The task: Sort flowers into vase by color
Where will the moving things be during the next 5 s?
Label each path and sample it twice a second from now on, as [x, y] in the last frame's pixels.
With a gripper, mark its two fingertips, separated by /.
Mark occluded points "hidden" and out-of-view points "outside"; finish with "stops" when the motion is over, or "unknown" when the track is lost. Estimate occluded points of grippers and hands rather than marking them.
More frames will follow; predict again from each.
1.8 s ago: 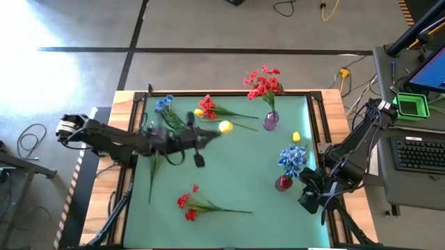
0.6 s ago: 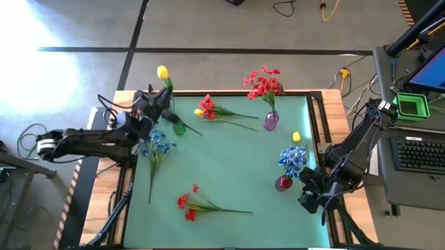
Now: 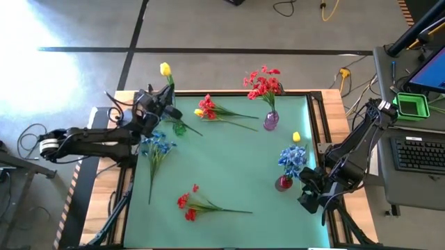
yellow tulip: [171, 89] [171, 90] [178, 98] stops
robot's left gripper: [174, 84]/[174, 84] [174, 87]/[174, 87] [173, 89]/[177, 91] [175, 93]/[182, 97] [192, 126]/[197, 134] [181, 147]/[187, 154] [176, 160]/[182, 167] [167, 162]/[174, 168] [166, 162]/[174, 168] [164, 164]/[172, 169] [154, 168]/[163, 171]
robot's right gripper: [300, 200]/[304, 191] [299, 201]/[304, 191] [299, 201]/[304, 191] [299, 201]/[304, 191] [299, 201]/[304, 191] [299, 201]/[304, 191] [302, 203]/[307, 194] [301, 220]/[305, 211] [293, 231]/[293, 221] [286, 227]/[285, 217] [286, 227]/[285, 216]

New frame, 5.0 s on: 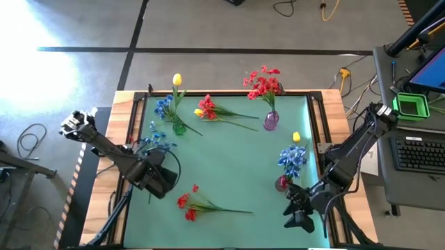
loose blue flower bunch: [156, 159] [156, 159] [155, 159] [155, 158] [157, 159] [180, 165] [210, 181] [216, 191] [204, 183] [212, 184] [218, 183]
robot's left gripper: [154, 168]/[163, 171] [149, 166]/[160, 169] [147, 165]/[159, 168] [149, 166]/[158, 168] [152, 169]/[153, 169] [173, 176]/[173, 176] [205, 183]/[205, 183] [218, 188]/[218, 188] [211, 187]/[211, 187] [223, 193]/[223, 193] [228, 187]/[228, 187]
robot's right gripper: [286, 227]/[285, 216] [287, 228]/[287, 218] [292, 233]/[291, 223] [292, 233]/[291, 223] [291, 235]/[289, 225] [292, 241]/[286, 231] [288, 240]/[277, 229] [262, 244]/[256, 226] [240, 215]/[239, 196] [224, 203]/[221, 179] [219, 205]/[215, 184]

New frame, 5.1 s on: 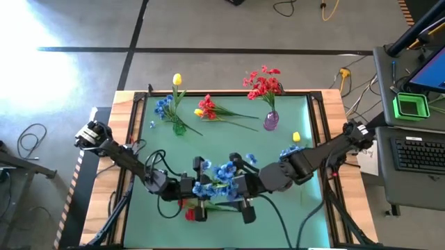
loose blue flower bunch: [219, 182] [222, 182] [222, 179] [258, 173] [293, 166] [311, 164] [317, 166] [319, 167] [320, 169] [318, 169] [315, 170]
robot's left gripper: [229, 185]/[229, 185] [229, 183]/[229, 185] [227, 174]/[229, 187] [224, 176]/[226, 190] [224, 174]/[226, 188] [222, 170]/[225, 184] [220, 166]/[223, 180] stops
robot's right gripper: [217, 203]/[213, 184] [215, 191]/[214, 184] [217, 189]/[217, 188] [254, 186]/[254, 186] [279, 181]/[280, 181] [291, 172]/[291, 171] [299, 170]/[299, 170] [297, 169]/[297, 168] stops

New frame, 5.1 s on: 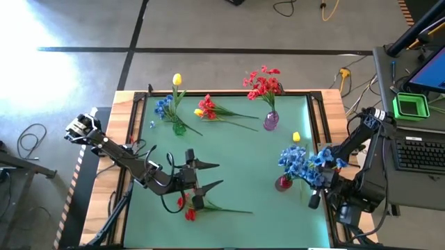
dense blue flower bunch: [293, 162] [294, 163] [297, 163] [300, 164] [302, 165] [302, 167] [301, 167] [300, 167] [300, 166] [301, 165] [303, 163]
robot's right gripper: [295, 170]/[295, 169] [294, 171]/[295, 171] [294, 175]/[296, 167] [296, 181]/[299, 172] [298, 181]/[300, 175] [297, 175]/[297, 174] [296, 174]/[296, 173] [295, 172]/[295, 172] [295, 172]/[295, 172] [294, 170]/[294, 170] [292, 174]/[292, 174]

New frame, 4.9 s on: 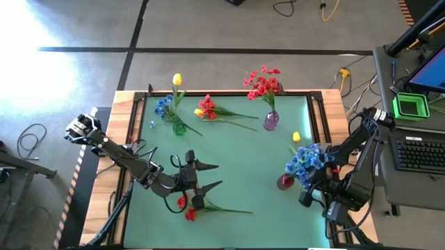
loose blue flower bunch: [308, 167] [302, 176] [298, 177] [293, 178] [293, 179] [293, 179] [293, 181] [293, 183] stops
robot's left gripper: [219, 167]/[222, 181] [219, 167]/[222, 181] [219, 167]/[222, 181] [219, 167]/[222, 181] [219, 167]/[222, 181] [219, 167]/[222, 181] [219, 167]/[222, 181] [218, 168]/[221, 182] [215, 183]/[215, 197] stops
robot's right gripper: [293, 173]/[293, 173] [291, 179]/[292, 175] [293, 182]/[296, 174] [292, 176]/[293, 174] [292, 175]/[292, 175] [293, 176]/[293, 176] [293, 180]/[295, 175] [298, 185]/[302, 176] [305, 196]/[308, 187] [317, 207]/[320, 198] [316, 210]/[316, 199]

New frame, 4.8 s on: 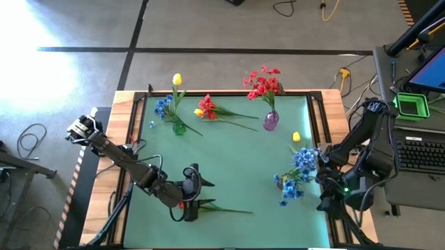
robot's left gripper: [214, 186]/[214, 199] [214, 186]/[214, 199] [213, 185]/[213, 198] [210, 187]/[209, 200] [206, 203]/[204, 215] [201, 200]/[199, 213] [198, 196]/[197, 209] [192, 193]/[192, 205] [203, 200]/[203, 213] [216, 199]/[215, 211] [218, 202]/[216, 213]
robot's right gripper: [320, 209]/[323, 200] [318, 211]/[313, 200] [325, 217]/[312, 203] [318, 182]/[308, 165] [313, 173]/[306, 157] [303, 162]/[300, 145] [260, 171]/[262, 155] [240, 169]/[242, 154] [245, 169]/[248, 154] [253, 163]/[255, 147] [257, 161]/[259, 147]

